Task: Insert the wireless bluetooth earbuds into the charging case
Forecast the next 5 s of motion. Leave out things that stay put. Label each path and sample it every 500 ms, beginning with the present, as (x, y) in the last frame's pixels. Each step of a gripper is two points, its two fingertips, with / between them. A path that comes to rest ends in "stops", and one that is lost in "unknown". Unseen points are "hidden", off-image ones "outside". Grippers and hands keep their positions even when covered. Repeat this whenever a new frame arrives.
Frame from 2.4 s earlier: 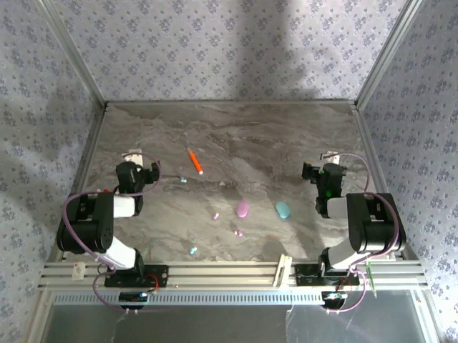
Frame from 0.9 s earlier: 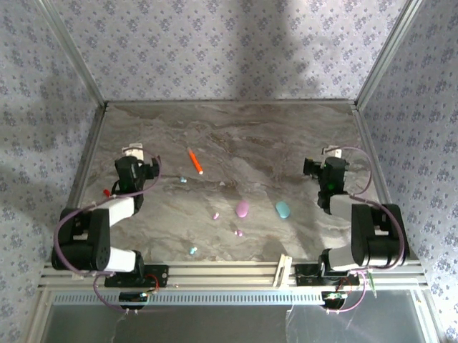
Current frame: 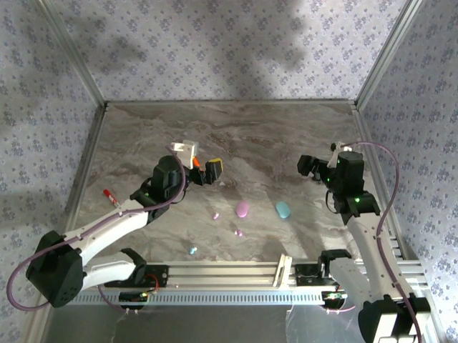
blue charging case: (283, 209) (283, 209) (282, 209) (281, 209) (280, 209) (279, 209) (279, 209) (278, 209) (277, 205) (276, 201) (275, 197)
robot's left gripper: (195, 154)/(218, 160) (192, 164)/(215, 171) (170, 168)/(193, 168) (169, 172)/(192, 170) (174, 175)/(196, 173) (176, 173)/(198, 172) (177, 173)/(199, 172) (177, 173)/(199, 171) (177, 174)/(199, 172) (180, 174)/(201, 173) (209, 174)/(226, 173)
robot's right gripper: (303, 158)/(328, 165) (284, 184)/(305, 190) (273, 206)/(293, 209) (268, 210)/(286, 211) (273, 209)/(286, 209) (273, 209)/(284, 209) (272, 210)/(284, 210) (272, 208)/(286, 207) (273, 209)/(285, 208) (274, 209)/(284, 208) (269, 194)/(278, 195)

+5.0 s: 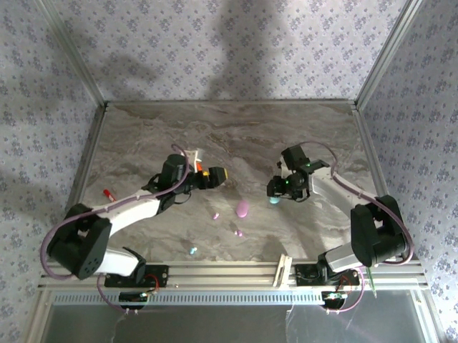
blue charging case: (275, 197) (270, 190) (266, 184) (261, 178) (261, 179) (260, 179) (260, 180) (253, 182) (248, 186) stops
robot's left gripper: (208, 174)/(225, 172) (236, 176)/(244, 173) (246, 178)/(253, 176) (248, 178)/(255, 175) (248, 178)/(254, 176) (242, 180)/(249, 177) (243, 176)/(245, 176) (246, 178)/(246, 178) (247, 181)/(247, 181) (249, 179)/(250, 179) (253, 182)/(255, 181)
robot's right gripper: (270, 194)/(279, 195) (260, 179)/(267, 182) (258, 175)/(264, 178) (258, 174)/(264, 178) (257, 174)/(263, 178) (258, 172)/(263, 177) (258, 174)/(264, 178) (252, 175)/(257, 180) (248, 178)/(252, 183) (248, 176)/(255, 184) (254, 177)/(263, 186)

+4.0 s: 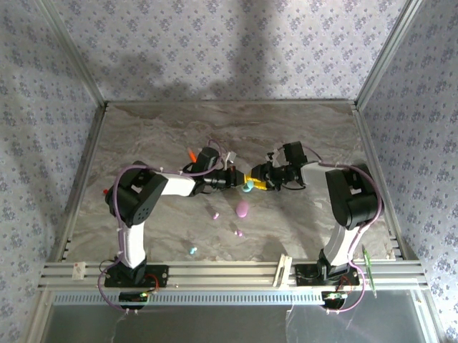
robot's left gripper: (247, 181)/(247, 181) (249, 179)/(250, 179) (253, 182)/(255, 181) (227, 168)/(240, 164) (197, 174)/(216, 173) (193, 168)/(212, 168) (194, 168)/(212, 168) (193, 170)/(212, 169) (180, 171)/(200, 168) (166, 192)/(186, 182) (169, 178)/(178, 172)
robot's right gripper: (248, 178)/(252, 183) (249, 176)/(256, 184) (254, 177)/(263, 186) (253, 184)/(270, 190) (247, 191)/(269, 191) (257, 192)/(280, 188) (262, 189)/(285, 184) (262, 185)/(285, 181) (251, 192)/(273, 187) (242, 199)/(259, 194) (251, 194)/(267, 191)

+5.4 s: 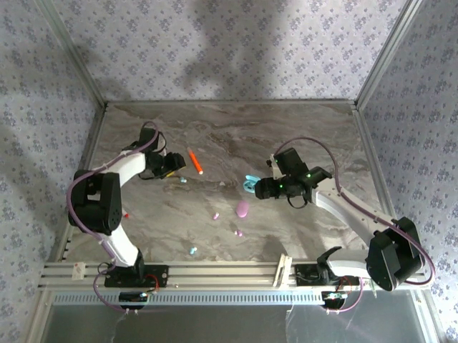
robot's left gripper: (174, 172)/(183, 166) (179, 176)/(189, 171) (180, 182)/(190, 176) (183, 182)/(193, 177) (178, 184)/(190, 179) (180, 176)/(187, 173) (183, 178)/(189, 176) (184, 180)/(189, 178) (184, 180)/(188, 178) (188, 179)/(192, 179) (205, 170)/(209, 171)
robot's right gripper: (258, 192)/(273, 190) (259, 191)/(274, 190) (259, 192)/(274, 191) (259, 191)/(274, 190) (259, 191)/(274, 190) (259, 191)/(273, 190) (259, 191)/(273, 191) (259, 192)/(273, 191) (259, 192)/(273, 191) (262, 190)/(276, 190) (276, 184)/(290, 187)

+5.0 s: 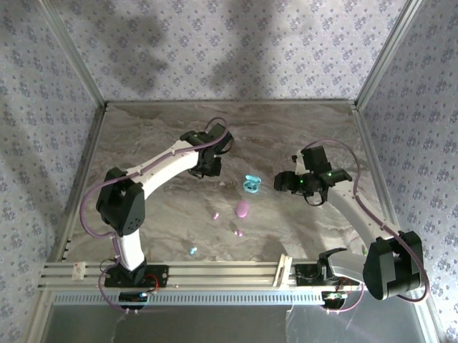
robot's left gripper: (205, 170)/(209, 171) (233, 176)/(238, 177) (254, 179)/(258, 181) (254, 182)/(258, 183) (252, 183)/(256, 185) (251, 184)/(255, 185) (252, 184)/(255, 185) (250, 184)/(257, 187) (251, 185)/(260, 187) (238, 180)/(251, 182) (212, 185)/(229, 183)
robot's right gripper: (276, 184)/(290, 187) (285, 183)/(298, 188) (290, 184)/(302, 190) (290, 183)/(302, 189) (289, 183)/(301, 189) (289, 183)/(301, 189) (289, 184)/(301, 189) (289, 183)/(301, 189) (289, 183)/(301, 189) (286, 185)/(298, 190) (262, 199)/(280, 198)

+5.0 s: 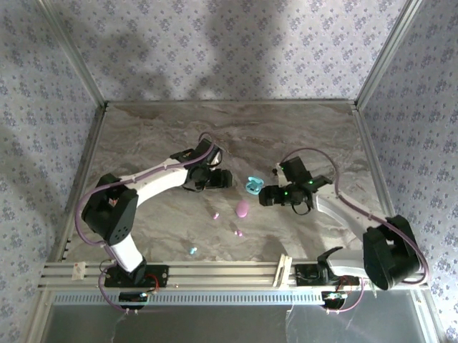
robot's left gripper: (212, 185)/(229, 183) (202, 186)/(221, 182) (201, 186)/(222, 182) (199, 187)/(220, 182) (206, 190)/(228, 190) (199, 198)/(221, 196) (172, 202)/(189, 191) (161, 203)/(176, 188) (159, 200)/(172, 184) stops
robot's right gripper: (262, 199)/(279, 198) (252, 198)/(273, 193) (258, 193)/(280, 189) (262, 190)/(284, 187) (269, 175)/(293, 176) (260, 188)/(282, 188) (232, 219)/(247, 213) (208, 242)/(223, 226) (195, 253)/(204, 232) (191, 254)/(199, 233) (193, 240)/(202, 221)

